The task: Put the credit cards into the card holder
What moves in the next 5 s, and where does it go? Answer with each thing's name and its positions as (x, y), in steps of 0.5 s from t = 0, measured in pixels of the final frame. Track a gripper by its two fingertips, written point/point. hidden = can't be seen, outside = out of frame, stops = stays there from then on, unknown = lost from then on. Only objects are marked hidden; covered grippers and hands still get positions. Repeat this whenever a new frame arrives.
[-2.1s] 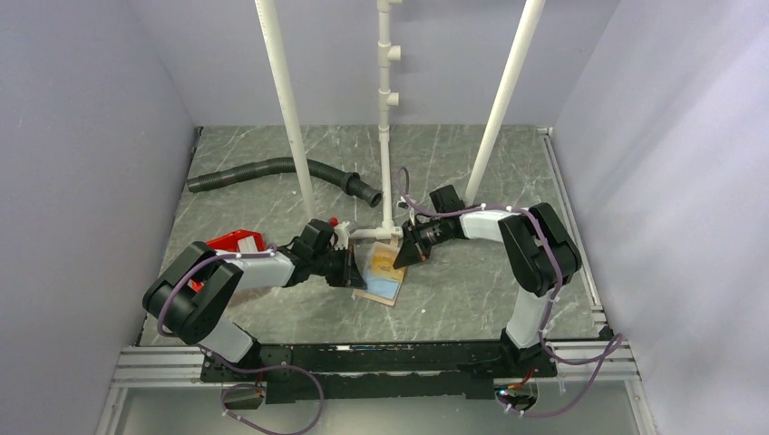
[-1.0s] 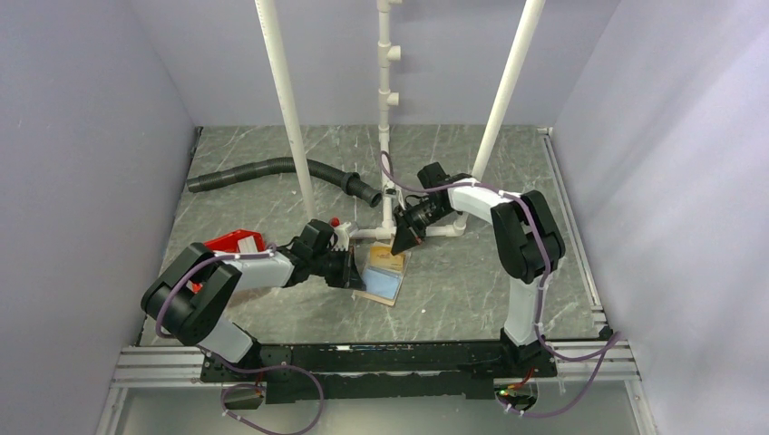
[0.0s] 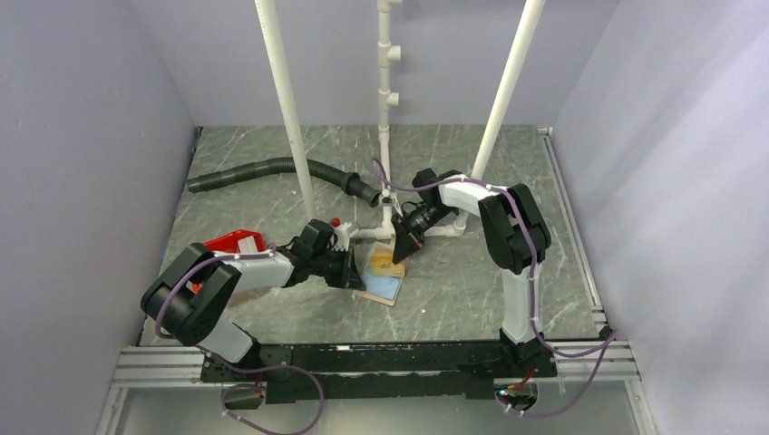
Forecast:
robot's left gripper: (365, 287)/(365, 287) (364, 288)/(364, 288) (364, 288)/(364, 288) (364, 288)/(364, 288) (359, 290)/(362, 290) (370, 304)/(370, 304) (372, 303)/(372, 303) (373, 302)/(373, 302) (372, 301)/(372, 301) (368, 295)/(368, 295) (370, 295)/(370, 295)

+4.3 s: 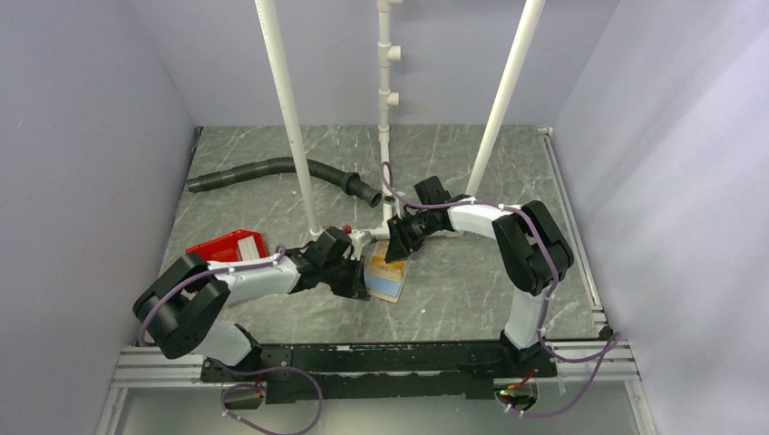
orange credit card: (388, 263) (388, 270) (388, 276) (387, 279) (387, 278) (387, 278) (388, 277) (389, 279) stops
robot's left gripper: (368, 297)/(368, 297) (368, 297)/(368, 297) (370, 295)/(370, 295) (363, 291)/(369, 292) (361, 279)/(371, 278) (364, 280)/(373, 278) (366, 278)/(374, 276) stops
robot's right gripper: (386, 261)/(390, 257) (385, 260)/(388, 257) (382, 279)/(384, 276) (384, 268)/(392, 260) (389, 278)/(394, 274) (389, 277)/(393, 275) (388, 277)/(392, 275) (385, 277)/(394, 273) (390, 273)/(406, 256) (403, 275)/(417, 278) (404, 287)/(412, 290)

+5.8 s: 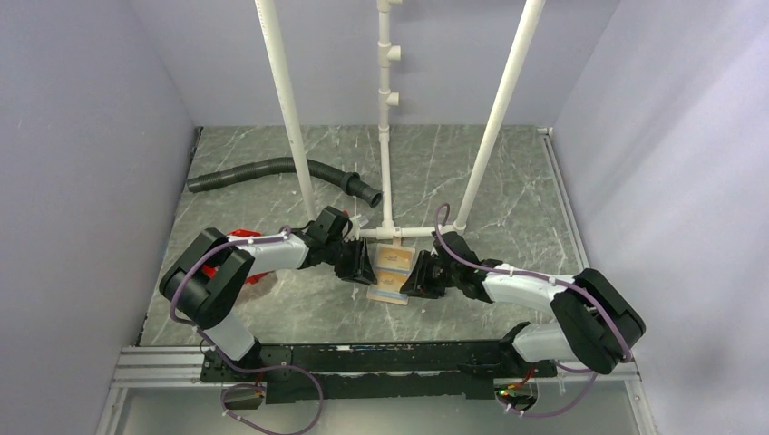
orange credit card: (392, 282) (392, 280) (393, 278) (395, 273) (398, 267) stops
robot's left gripper: (371, 282)/(376, 282) (370, 284)/(376, 283) (374, 277)/(381, 276) (383, 267)/(389, 265) (364, 260)/(375, 257) (289, 231)/(313, 222) (273, 257)/(303, 243) (252, 273)/(279, 250) (232, 252)/(256, 228) (238, 258)/(261, 235) (243, 256)/(265, 233)
robot's right gripper: (401, 289)/(408, 292) (399, 285)/(406, 288) (399, 285)/(406, 287) (397, 271)/(417, 277) (387, 248)/(407, 253) (400, 238)/(424, 231) (411, 253)/(436, 246) (410, 274)/(424, 269) (406, 270)/(419, 265) stops

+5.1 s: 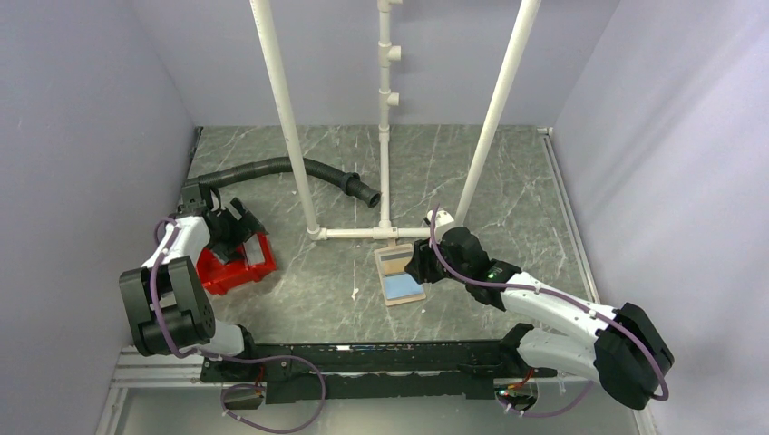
silver credit card: (254, 250) (255, 249) (258, 247) (262, 245) (259, 239) (300, 248) (361, 274) (374, 284) (373, 286) (402, 290) (402, 286)
robot's left gripper: (244, 255)/(266, 232) (247, 253)/(264, 236) (249, 248)/(259, 237) (251, 246)/(254, 243) (243, 244)/(243, 244) (293, 232)/(293, 232) (368, 273)/(368, 273) (372, 279)/(372, 279) (377, 283)/(377, 283) (380, 248)/(389, 252) (393, 257)/(395, 257)
robot's right gripper: (406, 268)/(418, 263) (406, 269)/(418, 264) (407, 269)/(418, 264) (407, 269)/(418, 264) (407, 269)/(418, 264) (390, 275)/(405, 267) (379, 288)/(384, 280) (385, 289)/(386, 286) (387, 287)/(387, 286) (413, 289)/(413, 289) (414, 286)/(414, 286)

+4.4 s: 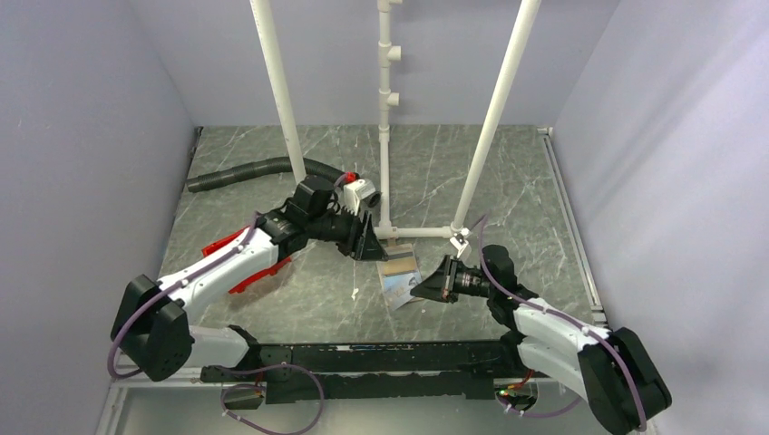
silver credit card: (402, 291) (402, 287) (405, 285) (409, 277) (411, 266) (412, 261) (410, 263) (405, 270) (404, 270) (406, 274) (409, 277)
robot's left gripper: (379, 252)/(388, 257) (392, 257)/(394, 257) (391, 256)/(391, 256) (386, 258)/(398, 259) (390, 257)/(400, 256) (397, 258)/(399, 258) (399, 260)/(399, 260) (389, 265)/(389, 265) (388, 264)/(388, 264) (377, 251)/(383, 250) (386, 256)/(389, 256)
robot's right gripper: (411, 290)/(412, 290) (414, 285)/(414, 285) (413, 285)/(413, 285) (418, 279)/(418, 279) (422, 266)/(422, 266) (424, 263)/(424, 263) (423, 258)/(425, 260) (418, 278)/(419, 278) (415, 281)/(415, 281) (418, 288)/(419, 288) (418, 288)/(418, 288)

